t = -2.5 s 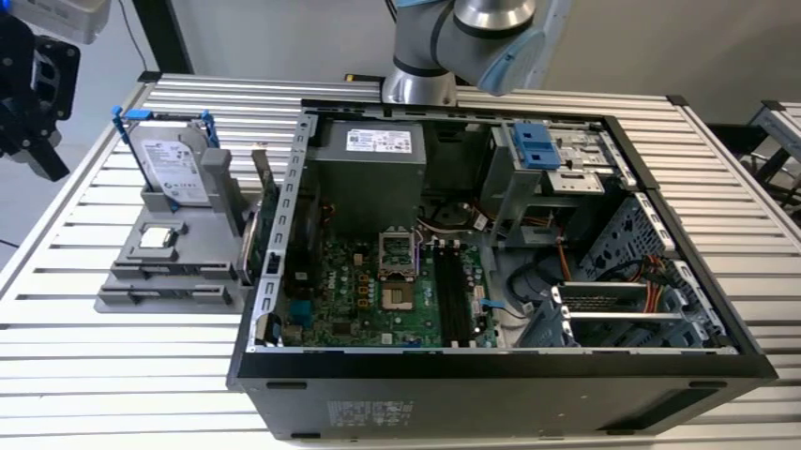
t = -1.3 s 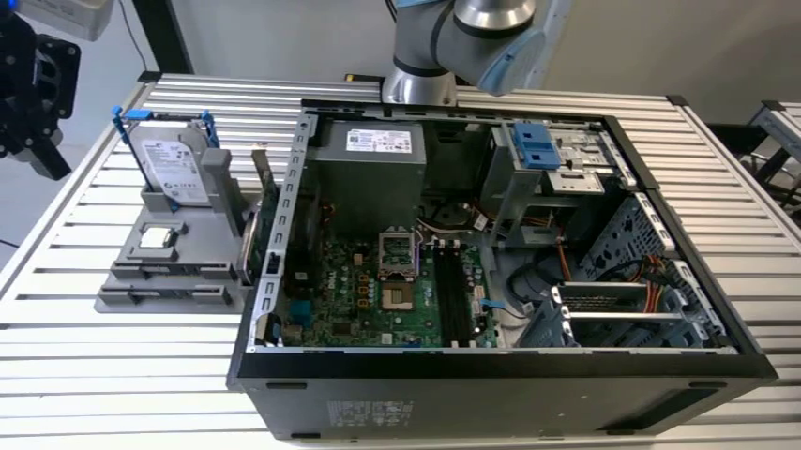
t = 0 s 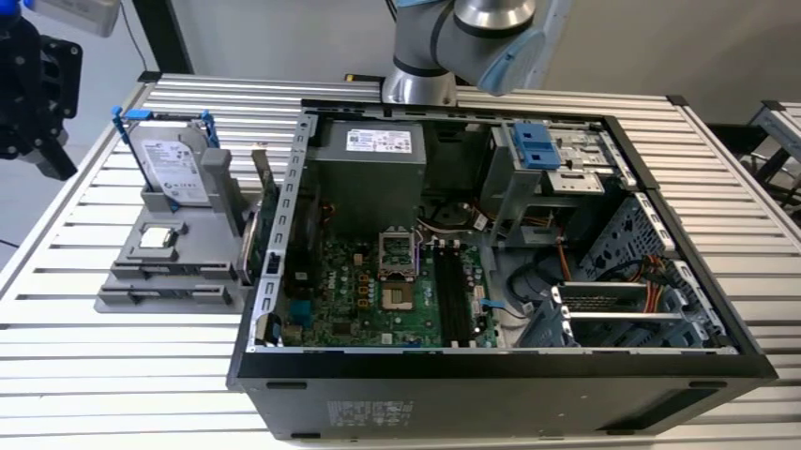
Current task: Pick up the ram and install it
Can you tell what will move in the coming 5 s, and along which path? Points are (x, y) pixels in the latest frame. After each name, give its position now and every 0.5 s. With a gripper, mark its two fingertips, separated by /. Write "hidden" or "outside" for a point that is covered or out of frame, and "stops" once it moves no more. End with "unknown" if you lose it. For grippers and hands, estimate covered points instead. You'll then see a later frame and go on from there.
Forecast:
gripper: (61, 172)/(61, 172) (63, 171)/(63, 171) (66, 171)/(66, 171) (71, 171)/(71, 171) (73, 171)/(73, 171) (73, 170)/(73, 170) (76, 170)/(76, 170) (78, 170)/(78, 170) stops

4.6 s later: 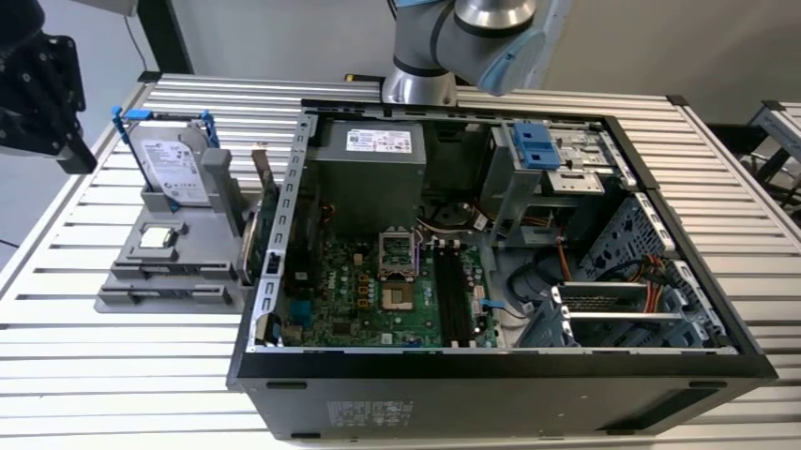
gripper: (82, 167)/(82, 167) (83, 168)/(83, 168) (83, 168)/(83, 168) (87, 167)/(87, 167) (91, 163)/(91, 163) (91, 163)/(91, 163) (91, 163)/(91, 163) (92, 163)/(92, 163) (98, 121)/(68, 188) stops

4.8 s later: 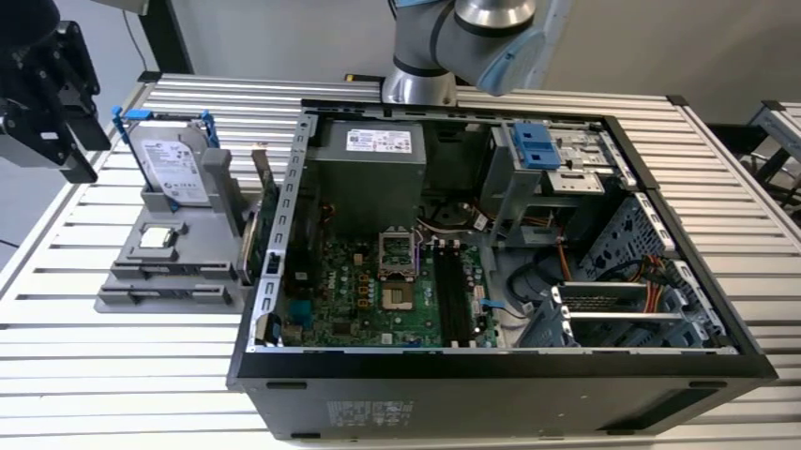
gripper: (99, 120)/(69, 188) (101, 121)/(68, 189) (102, 123)/(69, 190) (104, 128)/(73, 196) (107, 133)/(77, 201) (110, 137)/(80, 205) (112, 141)/(82, 208) (113, 144)/(85, 211) (115, 147)/(87, 214) (117, 150)/(89, 217) (118, 153)/(91, 220)

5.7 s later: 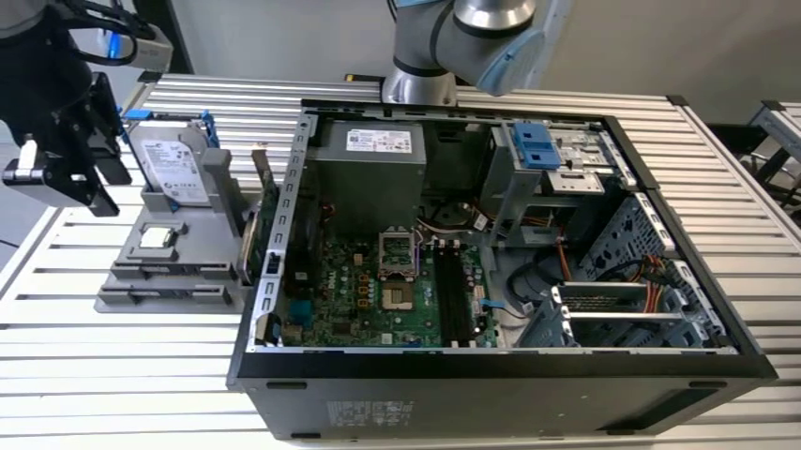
gripper: (120, 157)/(94, 224) (128, 171)/(103, 237) (132, 177)/(108, 243) (138, 183)/(115, 249) (143, 189)/(120, 254) (149, 193)/(125, 258) (154, 198)/(130, 263) (157, 204)/(133, 269) (159, 211)/(135, 276) (160, 218)/(136, 283) (161, 224)/(137, 290)

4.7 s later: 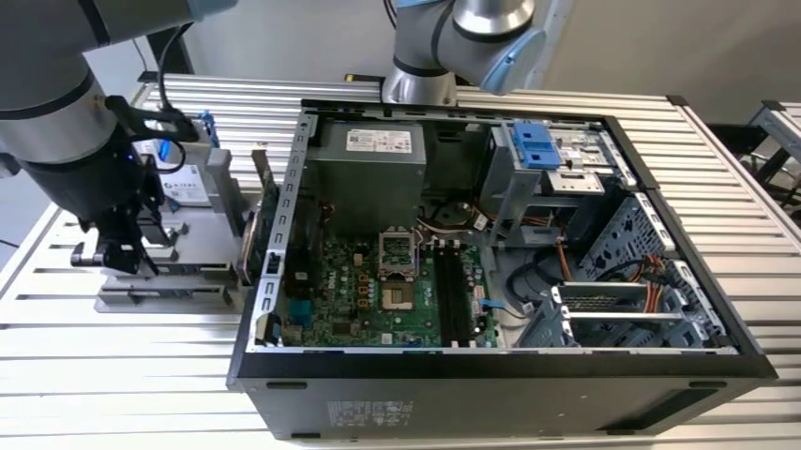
gripper: (160, 221)/(136, 286) (162, 226)/(137, 291) (164, 230)/(140, 295) (166, 234)/(142, 299) (167, 237)/(143, 301) (166, 238)/(141, 302) (167, 242)/(143, 306) (169, 246)/(146, 310) (171, 250)/(148, 314) (172, 254)/(149, 318) (173, 257)/(150, 320)

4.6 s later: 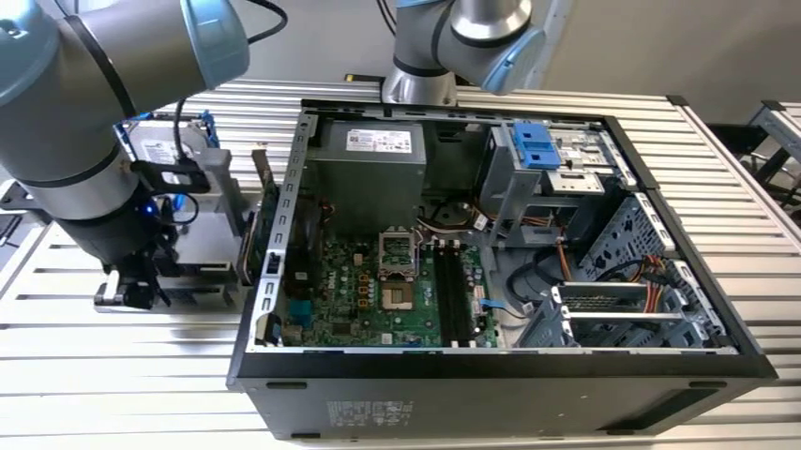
gripper: (172, 255)/(150, 319) (173, 257)/(150, 320) (169, 277)/(160, 304) (166, 292)/(166, 292) (166, 292)/(166, 292) (167, 292)/(167, 292) (167, 293)/(167, 293) (167, 293)/(167, 293) (165, 289)/(165, 289) (161, 284)/(161, 284) (158, 280)/(158, 280)

